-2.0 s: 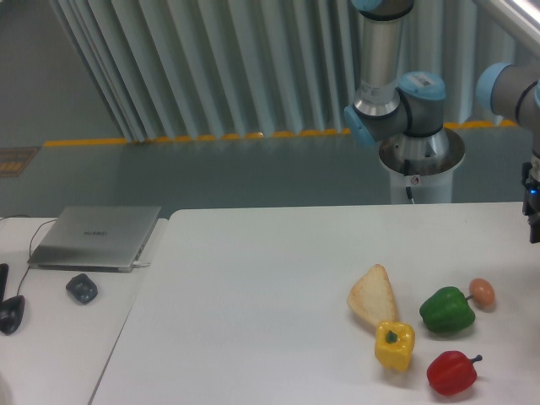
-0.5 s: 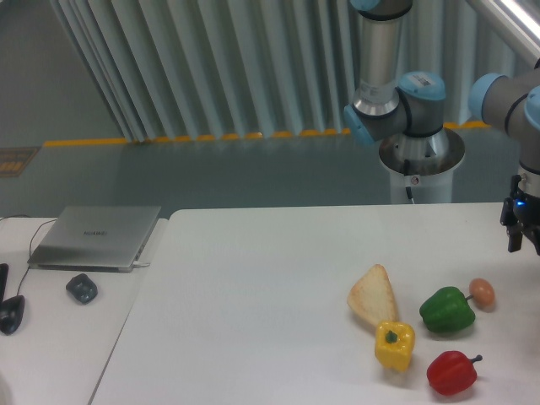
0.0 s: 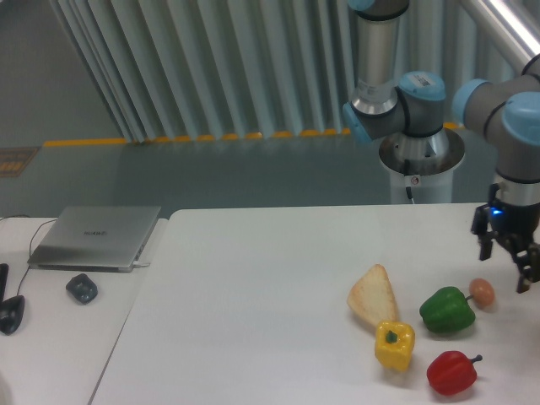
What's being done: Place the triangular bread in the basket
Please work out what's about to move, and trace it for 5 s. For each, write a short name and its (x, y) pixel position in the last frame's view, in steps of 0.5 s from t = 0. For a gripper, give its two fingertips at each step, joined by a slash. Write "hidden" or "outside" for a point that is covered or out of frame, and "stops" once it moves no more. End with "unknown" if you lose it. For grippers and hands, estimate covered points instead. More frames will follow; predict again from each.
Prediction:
gripper: (532, 288)/(494, 259) (452, 294)/(412, 269) (426, 280)/(384, 262) (397, 291)/(357, 275) (409, 302)/(370, 284) (405, 300)/(367, 282) (394, 296)/(357, 277) (395, 297)/(358, 278) (403, 300)/(366, 281) (405, 303)/(368, 285) (397, 304)/(376, 293)

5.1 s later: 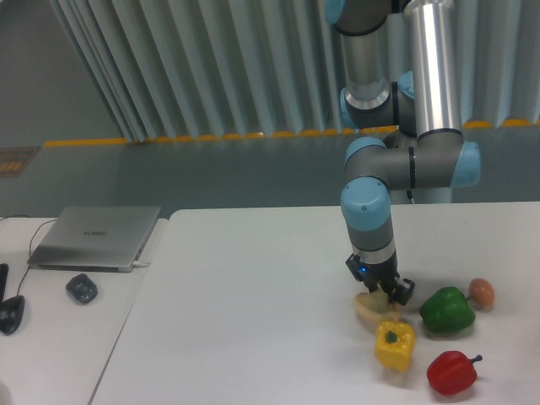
triangular bread: (377, 308) (376, 296) (395, 277) (457, 274) (521, 277) hidden hidden hidden hidden hidden hidden
gripper: (390, 302)/(380, 297) (389, 291)/(384, 287) (405, 272)/(400, 268) (461, 271)/(455, 267) (538, 274)/(533, 270) outside outside outside outside outside outside

